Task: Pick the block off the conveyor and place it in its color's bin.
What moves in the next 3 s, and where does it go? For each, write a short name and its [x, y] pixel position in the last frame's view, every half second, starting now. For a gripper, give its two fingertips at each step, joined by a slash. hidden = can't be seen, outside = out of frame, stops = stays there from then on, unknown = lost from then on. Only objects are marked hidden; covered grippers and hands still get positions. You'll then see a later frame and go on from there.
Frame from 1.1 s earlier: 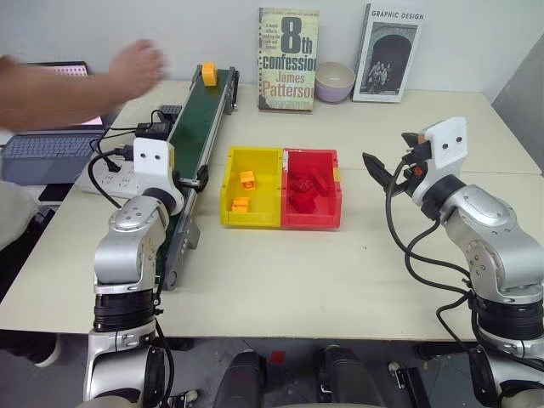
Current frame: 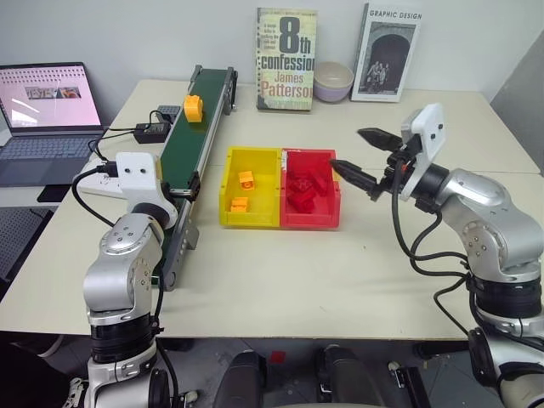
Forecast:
yellow-orange toy block: [193, 109] [186, 130] [177, 153] [167, 175] [188, 176] [217, 171] [246, 167]
left gripper: [196, 173]/[152, 166] [194, 175]/[152, 168] [190, 177]/[151, 170] [186, 178]/[150, 173] [203, 178]/[175, 171] [231, 172]/[206, 164] [259, 167]/[237, 158]
right gripper: [331, 161]/[357, 131] [317, 175]/[336, 139] [311, 187]/[328, 149] [305, 199]/[319, 158] [309, 199]/[326, 159] [314, 200]/[335, 160] [319, 201]/[343, 161]

